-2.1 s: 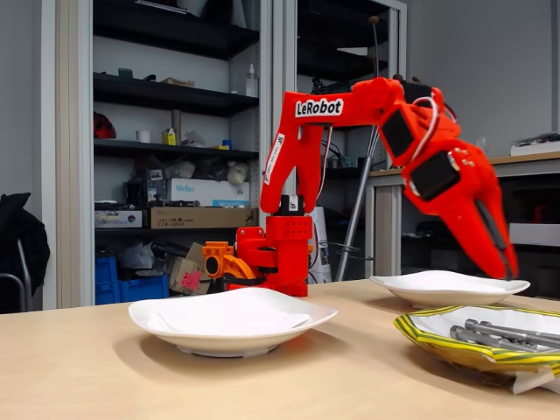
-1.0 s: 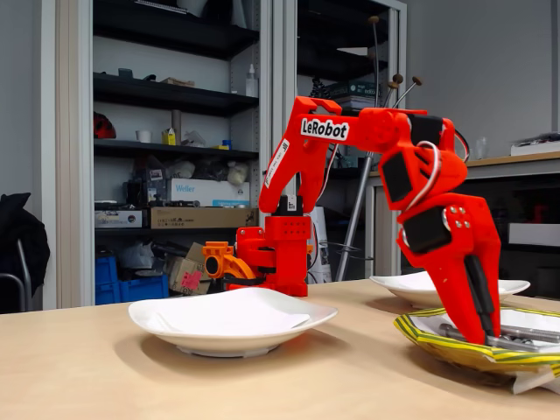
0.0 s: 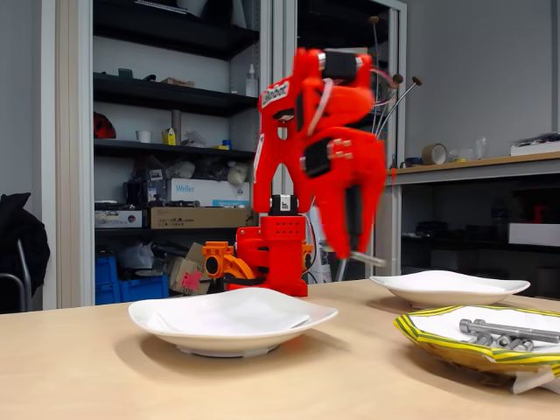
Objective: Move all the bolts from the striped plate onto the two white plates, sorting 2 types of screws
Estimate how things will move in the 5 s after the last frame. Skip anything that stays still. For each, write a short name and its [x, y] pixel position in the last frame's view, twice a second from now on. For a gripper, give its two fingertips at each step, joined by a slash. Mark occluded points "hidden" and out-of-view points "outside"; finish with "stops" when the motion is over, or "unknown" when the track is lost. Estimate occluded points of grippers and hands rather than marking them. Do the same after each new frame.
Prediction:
long steel bolt: [353, 255] [264, 288] [221, 327] stops
long steel bolt: [519, 331] [519, 331] [519, 331] [519, 331] [519, 331] [518, 331] [512, 332] [518, 331] [500, 309] [475, 283] [402, 283]
long steel bolt: [509, 332] [509, 332] [509, 332] [509, 332] [509, 332] [506, 332] [494, 332] [492, 332] [495, 333] [498, 334] [500, 334]
long steel bolt: [516, 342] [516, 342] [516, 342] [516, 342] [516, 342] [514, 342] [505, 342] [502, 341] [500, 339] [499, 336] [498, 335]
short steel screw: [524, 346] [524, 346] [524, 346] [524, 346] [524, 346] [522, 347] [512, 347] stops
short steel screw: [504, 340] [504, 340] [504, 340] [504, 340] [504, 340] [502, 340] [493, 340] [489, 340] [487, 341] stops
short steel screw: [484, 340] [484, 340] [484, 340] [484, 340] [484, 340] [483, 340] [476, 339] [474, 339] stops
short steel screw: [475, 342] [475, 342] [475, 342] [475, 342] [475, 342] [474, 342] [468, 341] [467, 340] stops
gripper: [358, 260]/[358, 260] [272, 274]/[271, 274] [303, 270]/[296, 269] [477, 283]/[473, 282] [539, 306]/[535, 307] [541, 329]/[538, 330] [526, 335]/[523, 336] [519, 337]/[516, 338] [528, 344]/[527, 345] [501, 315]/[501, 315] [414, 267]/[414, 267]

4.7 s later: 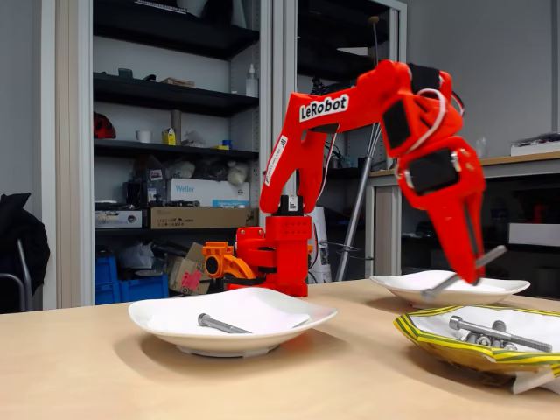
long steel bolt: [465, 272] [360, 291] [255, 309] [236, 321] [237, 325] stops
long steel bolt: [500, 334] [500, 334] [500, 334] [500, 334] [500, 334] [500, 334] [499, 325] [495, 292] [350, 301] [255, 314] [241, 321]
gripper: [476, 286]/[476, 286] [365, 269]/[365, 269] [252, 303]/[251, 303] [283, 304]/[273, 305] [456, 292]/[448, 292] [485, 321]/[480, 321] [497, 338]/[495, 338] [482, 306]/[482, 306] [338, 287]/[338, 287] [249, 313]/[249, 313] [274, 297]/[264, 297]

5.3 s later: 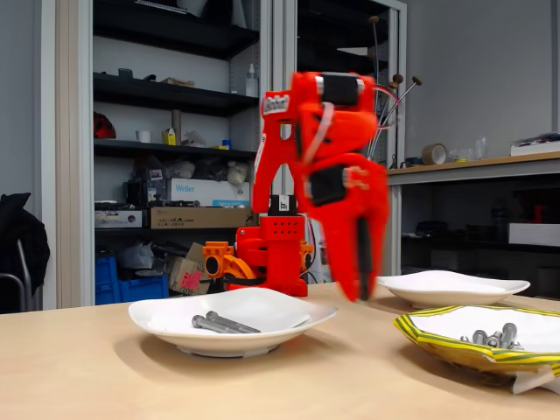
long steel bolt: [507, 337] [507, 337] [503, 336] [493, 335] [505, 336] [517, 337] [517, 337] [514, 337] [511, 338] [507, 334] [503, 328]
short steel screw: [516, 347] [516, 347] [513, 347] [504, 345] [516, 346] [528, 348] [528, 348] [526, 348] [523, 347] [529, 347] [537, 345]
short steel screw: [494, 339] [494, 339] [491, 339] [481, 339] [493, 341] [504, 343] stops
short steel screw: [479, 339] [479, 339] [476, 338] [467, 337] hidden hidden hidden hidden [485, 341] [487, 341] [490, 341]
gripper: [354, 302]/[348, 302] [455, 318]/[455, 318] [467, 345]/[466, 345] [443, 347]/[442, 348] [454, 351]/[456, 352] [479, 366]/[487, 367] [491, 327]/[495, 326] [538, 286]/[530, 285] [545, 338]/[518, 346] outside/[534, 365] outside

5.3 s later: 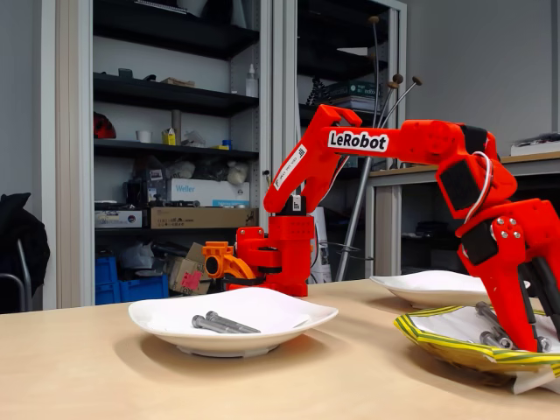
long steel bolt: [501, 325] [487, 321] [478, 318] [478, 318] [478, 318] [478, 318] [478, 318] [478, 318] [462, 307] [437, 288] [375, 269]
short steel screw: [542, 345] [532, 335] [525, 321] [523, 292] [493, 263] [454, 278] [437, 288] stops
gripper: outside/[552, 356] [548, 350]/[547, 351] [535, 319]/[534, 320] [539, 301]/[537, 301] [512, 267]/[511, 267] [465, 266]/[451, 268] [512, 261]/[493, 267] [513, 292]/[495, 296] [497, 321]/[482, 325] [488, 320]/[487, 320] [391, 275]/[391, 275]

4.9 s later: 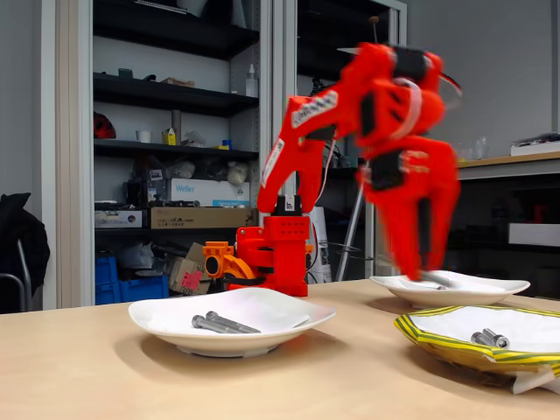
long steel bolt: [417, 272] [276, 285] [250, 321] [245, 321] stops
short steel screw: [483, 340] [483, 340] [483, 340] [483, 340] hidden hidden [504, 334] [483, 299] [463, 264] [440, 281] [431, 289]
gripper: [434, 285]/[434, 285] [267, 281]/[267, 281] [297, 284]/[281, 284] [457, 300]/[446, 300] [516, 326]/[495, 331] [527, 357]/[508, 361] [507, 344]/[507, 344] [494, 295]/[493, 295] [467, 264]/[466, 264] [466, 265]/[450, 271] [515, 284]/[501, 288]

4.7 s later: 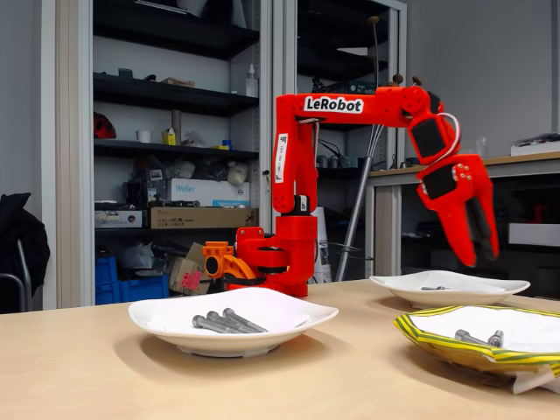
short steel screw: [496, 339] [496, 339] [496, 337] [488, 336] [491, 335] [476, 333] [483, 337] [480, 336] [474, 335] hidden hidden
short steel screw: [471, 339] [471, 339] [472, 340] [479, 340] [483, 340] [470, 339] [468, 339] [470, 339] [472, 340] [482, 342] [487, 346]
gripper: [493, 262]/[479, 267] [521, 307]/[504, 312] [528, 335]/[512, 339] [496, 342]/[480, 346] [498, 333]/[497, 333] [502, 330]/[493, 332] [502, 342]/[490, 346] [487, 352]/[481, 354] [474, 345]/[474, 345] [480, 329]/[483, 332] [468, 342]/[474, 345]

